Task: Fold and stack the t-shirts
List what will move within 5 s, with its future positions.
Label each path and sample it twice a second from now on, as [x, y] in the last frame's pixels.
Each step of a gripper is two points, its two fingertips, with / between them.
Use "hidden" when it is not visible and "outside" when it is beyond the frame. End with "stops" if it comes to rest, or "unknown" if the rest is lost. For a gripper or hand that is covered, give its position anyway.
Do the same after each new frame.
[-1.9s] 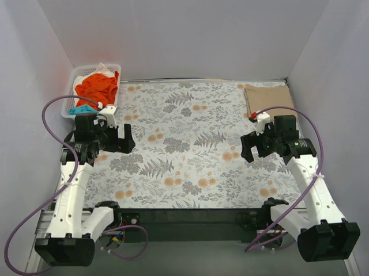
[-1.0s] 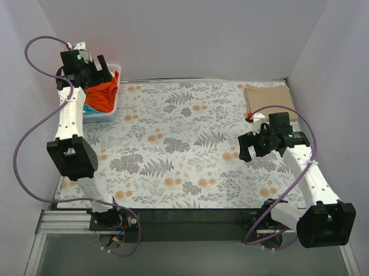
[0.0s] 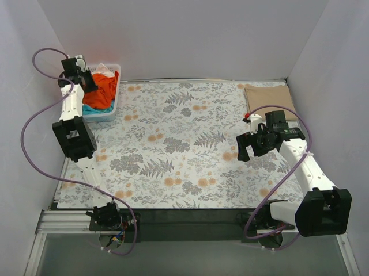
orange t-shirt: [99, 90] [94, 79] [89, 69] [81, 61] [95, 87] [97, 94] [99, 94] [98, 94] [95, 90] [91, 80] [96, 51]
turquoise t-shirt: [95, 108] [95, 99] [95, 91] [95, 85] [102, 97] [104, 100] [104, 100] [104, 100] [103, 100] [100, 99] [104, 100]
robot's left gripper: [96, 88]/[98, 87] [82, 35]/[84, 34] [69, 20]/[71, 20] [50, 14]/[52, 13] [95, 88]/[96, 87] [89, 83]/[100, 81] [96, 84]/[106, 83] [92, 73]/[93, 73] [91, 91]/[100, 90] [82, 63]/[84, 62] outside

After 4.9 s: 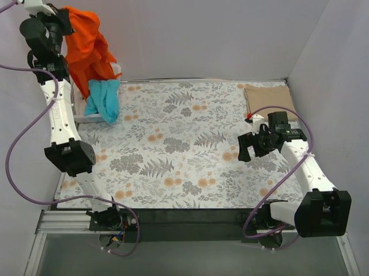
orange t-shirt: [88, 52] [129, 46] [154, 101] [174, 145] [172, 146] [172, 146] [172, 146] [172, 146] [172, 146] [175, 146] [179, 146]
turquoise t-shirt: [103, 99] [110, 105] [110, 105] [110, 105] [110, 105] [110, 105] [90, 86] [85, 97] stops
white t-shirt: [91, 86] [91, 86] [91, 86] [91, 86] [91, 86] [91, 86] [97, 79] stops
robot's left gripper: [65, 9]/[67, 8] outside [151, 38]/[153, 39] [160, 120]/[168, 124] [122, 94]/[136, 96] [116, 102]/[122, 102] [65, 59]/[66, 58] [90, 85]/[106, 83] [149, 141]/[160, 150] [161, 152]/[171, 165] [162, 145]/[163, 146]
robot's right gripper: [239, 158]/[256, 151] [240, 157]/[256, 150] [241, 157]/[258, 150] [241, 157]/[258, 150] [241, 157]/[257, 150] [241, 157]/[257, 150] [241, 157]/[258, 150] [237, 158]/[253, 151] [213, 161]/[220, 155] [203, 159]/[205, 157] [218, 142]/[219, 142]

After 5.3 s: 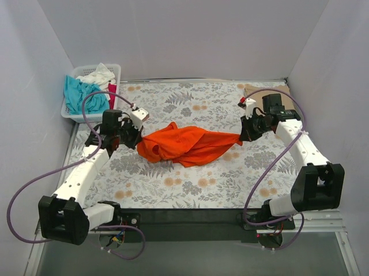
orange t-shirt: [184, 145] [182, 151] [184, 151] [184, 152] [184, 151] [182, 151] [181, 151] [181, 151] [183, 151] [187, 152] [178, 139]
robot's left gripper: [141, 139]/[142, 139] [133, 140]/[137, 141] [151, 139]/[158, 148] [163, 159]/[168, 170] [160, 158]/[161, 160] [142, 151]/[144, 153] [147, 149]/[153, 157] [175, 159]/[178, 170] [179, 157]/[181, 163] [174, 144]/[175, 146] [135, 101]/[137, 101]
robot's right gripper: [240, 139]/[240, 139] [243, 148]/[244, 147] [241, 152]/[241, 152] [241, 152]/[242, 152] [242, 154]/[243, 153] [243, 155]/[243, 154] [243, 155]/[243, 155] [242, 155]/[243, 155] [242, 155]/[242, 155] [242, 155]/[243, 155] [254, 131]/[255, 131]

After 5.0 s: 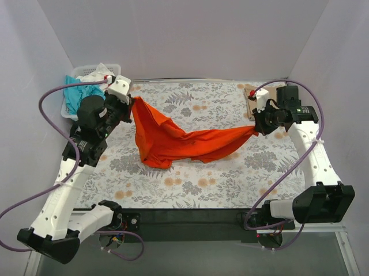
orange t-shirt: [178, 139] [178, 135] [184, 147] [193, 159] [193, 159] [190, 155] [184, 146] [189, 159] [185, 164] stops
robot's left gripper: [133, 98]/[135, 99] [106, 92]/[108, 93] [121, 124]/[122, 125] [130, 152]/[131, 153] [134, 150]/[135, 151] [138, 139]/[139, 140] [140, 117]/[142, 118] [122, 129]/[123, 130] [125, 144]/[126, 145] stops
robot's right gripper: [255, 130]/[256, 129] [272, 123]/[272, 123] [265, 158]/[266, 157] [255, 164]/[259, 159] [234, 148]/[240, 145] [223, 152]/[225, 150] [226, 130]/[227, 130] [239, 190]/[239, 188] [229, 158]/[232, 150] [221, 169]/[223, 165] [255, 164]/[257, 160]

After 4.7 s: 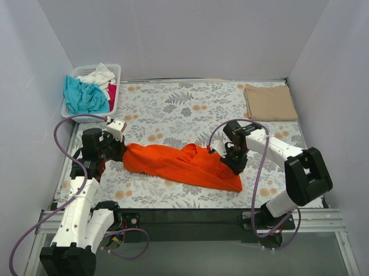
orange t-shirt: [186, 165] [186, 165] [186, 165] [186, 165] [186, 164] [186, 163] [186, 161] [187, 149] [189, 137] [190, 122] [190, 88]
robot's left gripper: [125, 147]/[127, 148] [125, 147]/[127, 148] [126, 147]/[127, 148] [127, 148]/[128, 148] [127, 148]/[128, 148] [127, 148]/[129, 148] [127, 148]/[129, 148] [127, 148]/[129, 148] [123, 128]/[125, 128] [113, 107]/[115, 107] [117, 89]/[118, 89]
robot's right gripper: [236, 174]/[237, 174] [239, 142]/[244, 137] [217, 146]/[224, 145] [210, 150]/[214, 150] [210, 143]/[213, 142] [209, 142]/[212, 142] [207, 144]/[212, 144] [206, 141]/[207, 141] [228, 119]/[229, 118] [264, 107]/[264, 107] [269, 80]/[269, 79]

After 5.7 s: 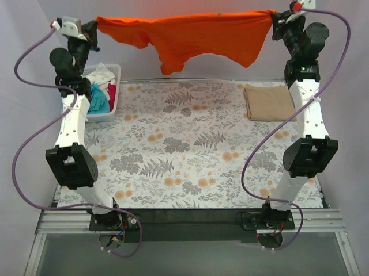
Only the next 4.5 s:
orange t-shirt: [190, 38] [185, 98] [184, 115] [182, 135] stops
robot's left gripper: [94, 21]/[96, 22] [125, 116]/[126, 116] [129, 144]/[130, 145] [127, 180]/[129, 185] [126, 152]/[130, 156] [143, 98]/[145, 98] [147, 96]/[148, 96] [148, 100]/[149, 100] [138, 101]/[141, 101] [131, 97]/[137, 99]
robot's right gripper: [273, 13]/[274, 13] [245, 103]/[246, 103] [246, 132]/[247, 132] [252, 174]/[256, 160] [249, 150]/[253, 144] [243, 107]/[244, 106] [237, 105]/[238, 105] [237, 109]/[237, 108] [231, 107]/[234, 106] [233, 106]/[239, 100]

